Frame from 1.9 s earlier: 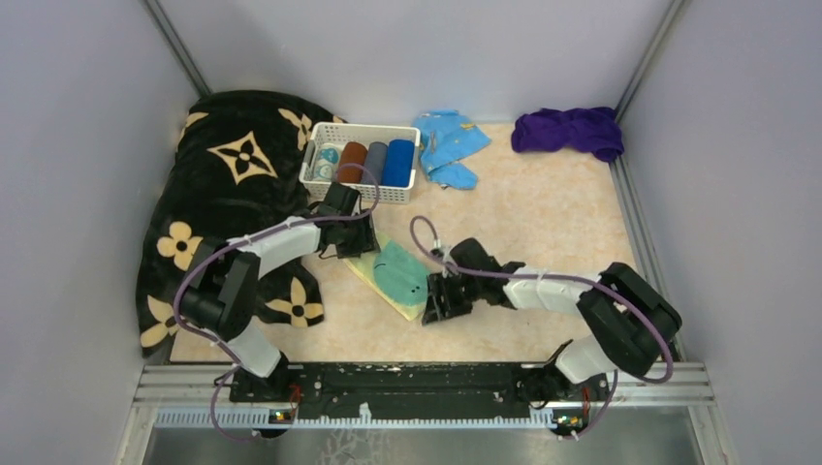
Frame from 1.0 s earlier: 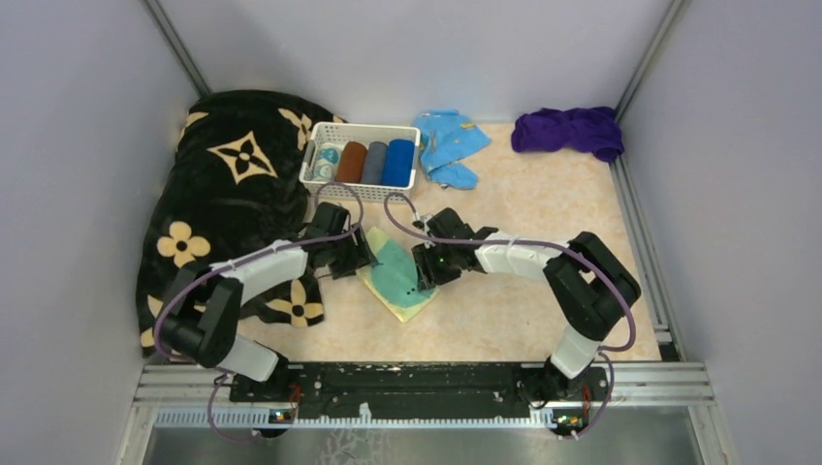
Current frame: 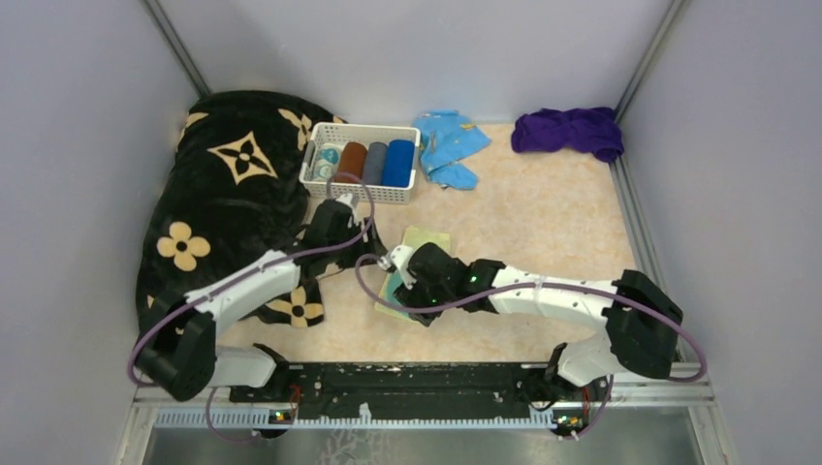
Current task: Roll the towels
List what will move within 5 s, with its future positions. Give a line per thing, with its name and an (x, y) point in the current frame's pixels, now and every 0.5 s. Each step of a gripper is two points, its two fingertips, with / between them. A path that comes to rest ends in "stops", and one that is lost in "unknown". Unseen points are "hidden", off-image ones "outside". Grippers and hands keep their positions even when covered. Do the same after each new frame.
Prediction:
robot's left gripper: (366, 257)/(388, 253) (345, 297)/(366, 286) (348, 308)/(367, 292) (358, 309)/(373, 292) (369, 304)/(374, 298) (355, 298)/(368, 283) (348, 309)/(364, 296) (361, 305)/(376, 295) (367, 298)/(381, 287) (375, 293)/(386, 282) (376, 293)/(385, 284)
robot's right gripper: (412, 315)/(421, 300) (415, 330)/(420, 316) (401, 316)/(401, 316) (394, 318)/(395, 318) (394, 318)/(394, 318) (396, 312)/(396, 312) (402, 313)/(402, 314) (402, 314)/(402, 314) (399, 299)/(404, 297) (387, 310)/(394, 301) (396, 309)/(403, 299)

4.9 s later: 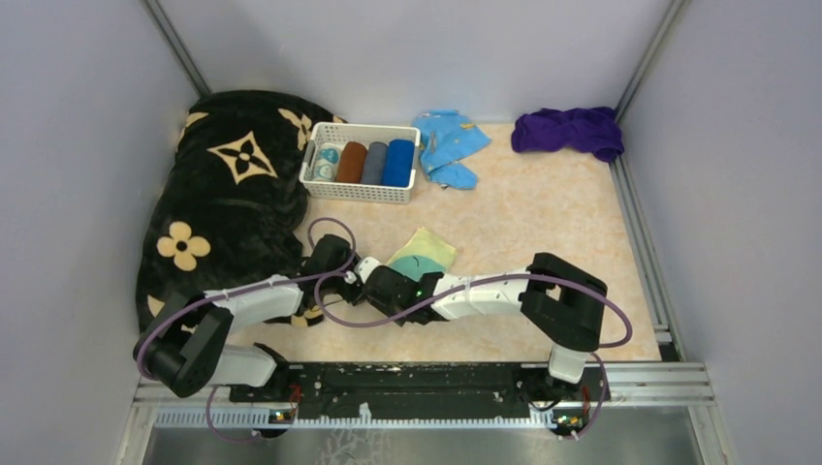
yellow and teal towel: (414, 270) (414, 270) (414, 270) (405, 282) stops
robot's left gripper: (376, 293)/(385, 284) (377, 294)/(384, 286) (379, 293)/(387, 285) (354, 302)/(371, 286) (357, 316)/(373, 300) (371, 298)/(381, 289) (378, 293)/(380, 291) (378, 293)/(379, 291) (368, 295)/(379, 286) (358, 295)/(374, 282) (372, 296)/(387, 284)
robot's right gripper: (395, 310)/(403, 299) (397, 309)/(404, 298) (402, 304)/(404, 301) (391, 316)/(392, 315) (396, 314)/(396, 314) (397, 314)/(398, 314) (393, 308)/(403, 300) stops

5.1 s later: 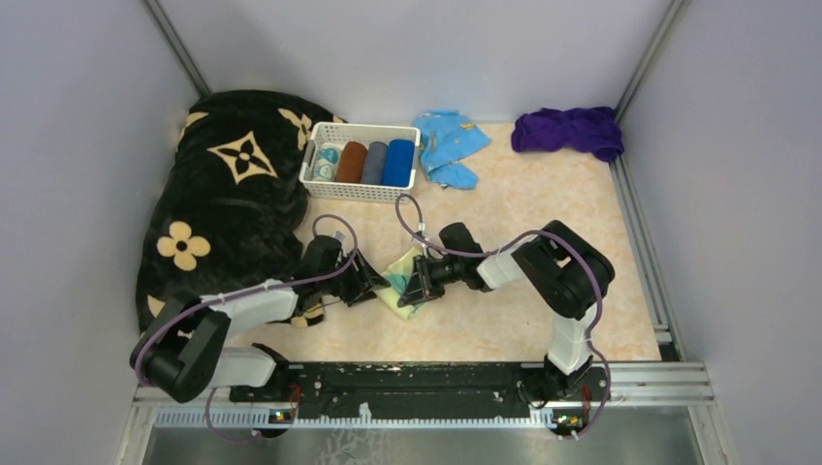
robot's right gripper: (400, 303)/(401, 303) (396, 299)/(410, 288) (398, 313)/(408, 300) (407, 306)/(411, 301) (410, 303)/(412, 301) (405, 307)/(407, 307) (406, 295)/(416, 291) (399, 314)/(411, 300) (415, 304)/(418, 300) (398, 311)/(400, 310) (402, 308)/(408, 307)

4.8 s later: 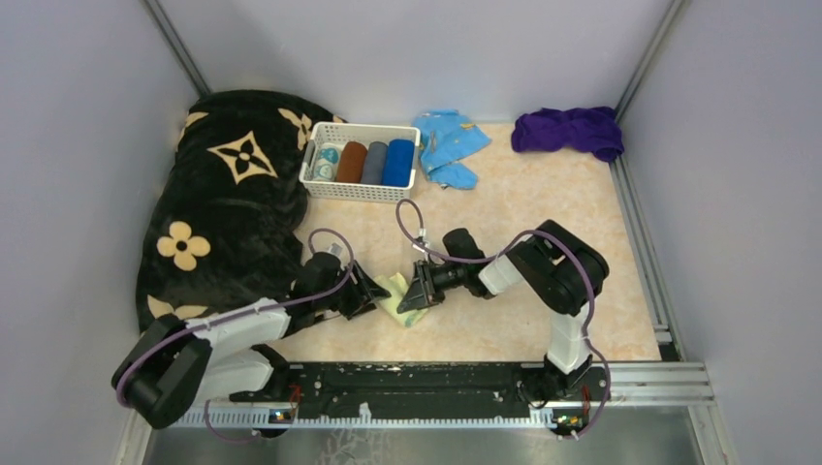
yellow and teal towel: (403, 298) (405, 298) hidden hidden (405, 303) (405, 306) (395, 274) (360, 162) (339, 158) (331, 158) (331, 158)
robot's left gripper: (376, 305)/(389, 294) (387, 298)/(397, 290) (388, 297)/(399, 289) (378, 303)/(396, 289) (389, 308)/(405, 293) (400, 307)/(409, 299) (394, 275)/(400, 272) (356, 159)/(363, 158) (332, 156)/(339, 155) (330, 163)/(338, 162) (328, 163)/(344, 161)
robot's right gripper: (399, 311)/(401, 311) (401, 305)/(414, 297) (399, 316)/(411, 301) (407, 313)/(413, 308) (404, 319)/(409, 316) (403, 319)/(407, 317) (402, 308)/(416, 301) (420, 293)/(445, 278) (427, 293)/(453, 277) stops

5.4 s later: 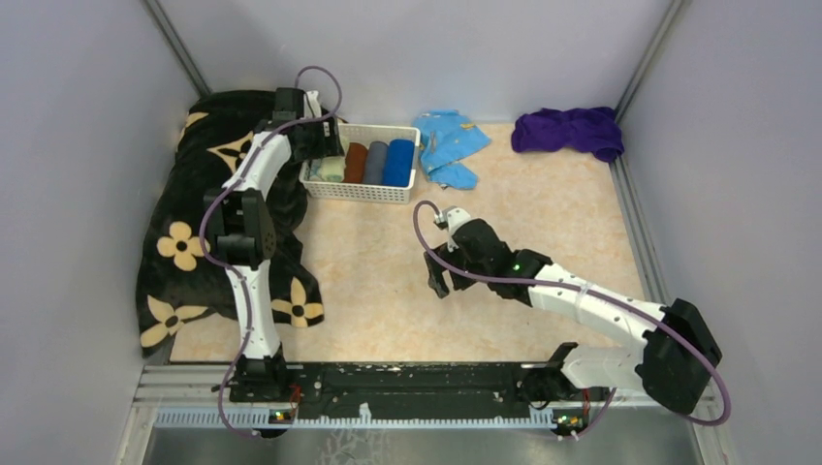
purple towel: (569, 132) (569, 132) (569, 132) (569, 132) (542, 175) (513, 215) (476, 241) (473, 244) (474, 244) (473, 240) (471, 232)
robot's left gripper: (318, 156)/(343, 153) (297, 160)/(325, 155) (296, 217)/(325, 213) (295, 209)/(323, 207) (311, 210)/(334, 209) (356, 243)/(377, 245) (355, 263)/(379, 264) (383, 294)/(408, 299) (386, 307)/(412, 312) (396, 306)/(404, 307) (359, 222)/(363, 223)
robot's right gripper: (431, 281)/(459, 265) (476, 204)/(512, 206) (528, 153)/(547, 176) (543, 130)/(546, 145) (536, 180)/(536, 181) (450, 246)/(451, 246) (392, 260)/(412, 258) (498, 249)/(522, 254) (537, 263)/(550, 269) (542, 267)/(543, 267) (591, 185)/(591, 185)

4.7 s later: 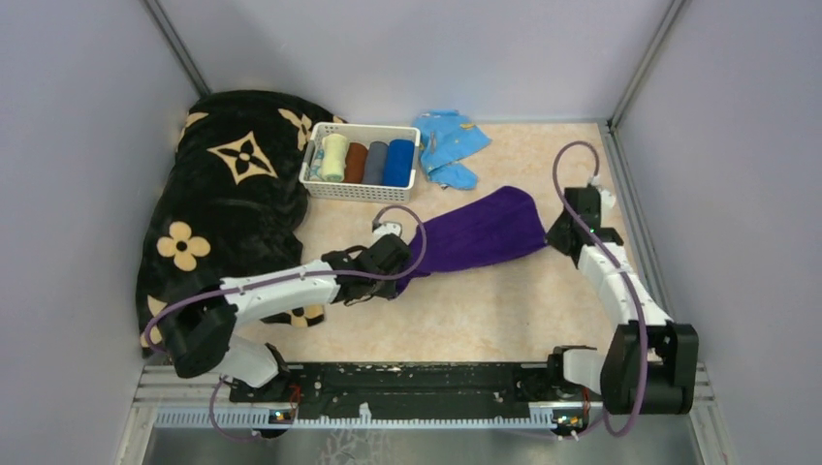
purple towel: (471, 236) (471, 229) (473, 241) (474, 254) (474, 254) (474, 254) (474, 254) (474, 254) (458, 245) (429, 229) (424, 250)
robot's left gripper: (387, 283)/(387, 283) (313, 212)/(337, 212) (334, 269)/(361, 271) (337, 257)/(357, 260) (345, 255)/(355, 258) (343, 259)/(354, 262) (345, 265)/(353, 268) (349, 271)/(354, 273) (341, 261)/(341, 261) (280, 179)/(280, 179) (242, 204)/(242, 204)
robot's right gripper: (555, 240)/(556, 240) (603, 167)/(604, 168) (575, 201)/(576, 202) (571, 201)/(572, 201) (568, 205)/(569, 206) (568, 205)/(568, 205) (567, 205)/(568, 205) (567, 207)/(567, 208) (571, 203)/(571, 203) (603, 178)/(604, 179) (643, 195)/(643, 196)

